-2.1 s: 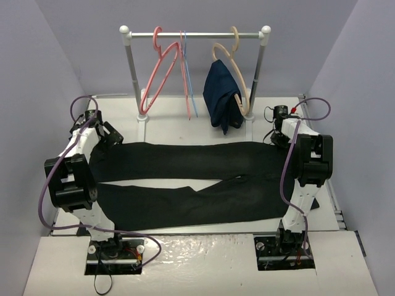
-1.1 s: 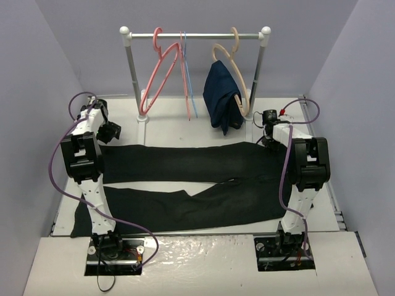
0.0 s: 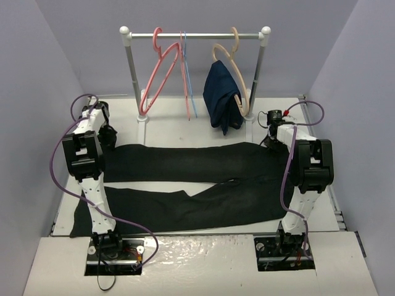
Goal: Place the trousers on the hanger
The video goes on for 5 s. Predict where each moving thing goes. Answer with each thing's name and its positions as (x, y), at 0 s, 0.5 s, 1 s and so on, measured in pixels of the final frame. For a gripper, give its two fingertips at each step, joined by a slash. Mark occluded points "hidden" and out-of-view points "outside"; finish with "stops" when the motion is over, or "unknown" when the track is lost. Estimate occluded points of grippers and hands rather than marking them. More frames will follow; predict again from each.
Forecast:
black trousers: (197, 183) (199, 172) (199, 167) (200, 176) (201, 183) (202, 190) (201, 181) (197, 165) stops
robot's left gripper: (113, 149)/(113, 149) (109, 127)/(109, 127) (97, 132)/(97, 132) (102, 168)/(102, 168) (93, 194)/(106, 175) (127, 202)/(143, 189) (130, 192)/(144, 179) (118, 160)/(133, 149) (94, 169)/(114, 157) (112, 175)/(133, 169) (113, 176)/(134, 170)
robot's right gripper: (271, 149)/(271, 149) (281, 125)/(281, 125) (289, 124)/(289, 124) (305, 147)/(305, 147) (290, 149)/(302, 161) (258, 179)/(272, 186) (251, 176)/(265, 183) (247, 158)/(261, 165) (281, 148)/(291, 158) (279, 163)/(285, 169) (280, 168)/(282, 171)

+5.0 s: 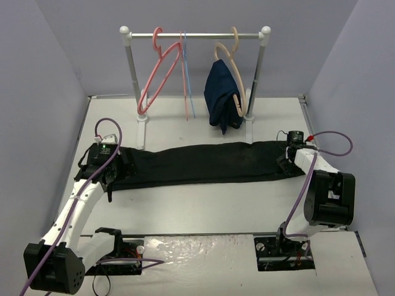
robot's left gripper: (113, 176)/(134, 170) (113, 175)/(134, 170) (113, 176)/(134, 170) (131, 171)/(151, 169) (184, 162)/(201, 167) (170, 172)/(187, 169) (149, 177)/(166, 171) (151, 175)/(166, 166) (109, 175)/(122, 161) (98, 186)/(109, 171) (87, 186)/(97, 171)
robot's right gripper: (280, 169)/(282, 171) (285, 159)/(285, 159) (285, 180)/(285, 181) (280, 153)/(288, 161) (272, 160)/(279, 164) (271, 162)/(278, 167) (242, 160)/(250, 164) (253, 167)/(261, 173) (243, 157)/(254, 161) (235, 173)/(246, 176) (237, 171)/(248, 174)

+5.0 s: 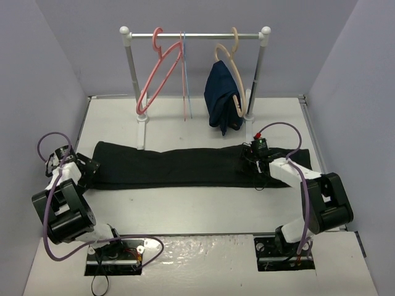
robot's left gripper: (87, 186)/(97, 170) (78, 179)/(90, 165) (82, 186)/(94, 173) (85, 184)/(94, 174) (89, 178)/(91, 175) (89, 166)/(89, 166) (84, 165)/(84, 165) (77, 186)/(88, 175) (82, 187)/(91, 176) stops
robot's right gripper: (238, 171)/(249, 174) (238, 167)/(254, 172) (238, 162)/(255, 167) (241, 159)/(258, 165) (241, 161)/(258, 166) (240, 162)/(258, 167) (241, 164)/(258, 169) stops

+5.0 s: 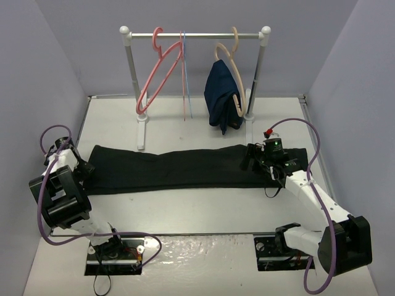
robot's left gripper: (83, 185)/(90, 178) (86, 181)/(86, 181) (77, 166)/(77, 166) (83, 197)/(84, 195) (94, 168)/(105, 158) (101, 170)/(111, 163) (96, 161)/(106, 154) (85, 144)/(96, 139) (93, 153)/(102, 150) (97, 155)/(102, 153) (98, 152)/(98, 152)
robot's right gripper: (242, 166)/(260, 171) (242, 166)/(260, 171) (242, 166)/(260, 171) (243, 167)/(261, 171) (240, 162)/(257, 168) (249, 167)/(264, 176) (259, 165)/(273, 176) (251, 166)/(269, 173) (250, 168)/(267, 174) stops

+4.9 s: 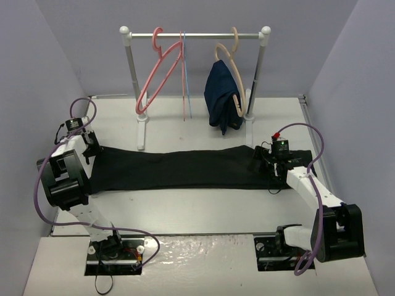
black trousers: (201, 169) (198, 167) (198, 167) (198, 167) (198, 167) (198, 167) (198, 167) (198, 167) (199, 169) (186, 166) (166, 162)
robot's left gripper: (98, 153)/(99, 152) (95, 145)/(95, 145) (85, 148)/(98, 143) (110, 164)/(123, 156) (92, 171)/(104, 161) (79, 156)/(98, 149) (85, 162)/(103, 157) (94, 161)/(98, 161) (97, 160)/(98, 159) (89, 147)/(89, 147) (71, 124)/(71, 123)
robot's right gripper: (249, 170)/(267, 176) (249, 170)/(267, 177) (248, 171)/(265, 177) (239, 171)/(257, 176) (245, 174)/(262, 182) (243, 165)/(262, 169) (242, 164)/(261, 167) (242, 164)/(261, 168) (243, 164)/(262, 168) (243, 162)/(262, 166) (218, 169)/(238, 168)

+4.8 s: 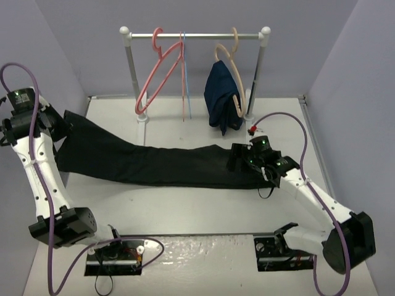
black trousers: (164, 163) (169, 161) (181, 159) (195, 157) (204, 157) (212, 161) (216, 164) stops
thick pink hanger: (160, 72) (160, 72) (165, 73) (177, 73) (182, 68) (180, 66) (183, 69) (183, 72) stops
thin pink hanger: (183, 76) (183, 76) (183, 76) (186, 75) (185, 70) (184, 68) (186, 71) stops
robot's left gripper: (70, 130)/(71, 130) (99, 118)/(99, 118) (146, 112)/(146, 112) (193, 116)/(193, 115) (220, 114)/(220, 114) (241, 124)/(241, 123) (250, 135)/(251, 135) (256, 141)/(256, 140) (261, 150)/(262, 150) (247, 156)/(263, 156) (194, 171)/(207, 172)
robot's right gripper: (228, 166)/(248, 167) (203, 168)/(223, 165) (208, 160)/(229, 158) (234, 149)/(256, 152) (252, 146)/(275, 153) (260, 143)/(283, 151) (263, 144)/(286, 152) (263, 144)/(286, 152) (263, 145)/(287, 153) (261, 145)/(285, 153) (250, 154)/(258, 156)

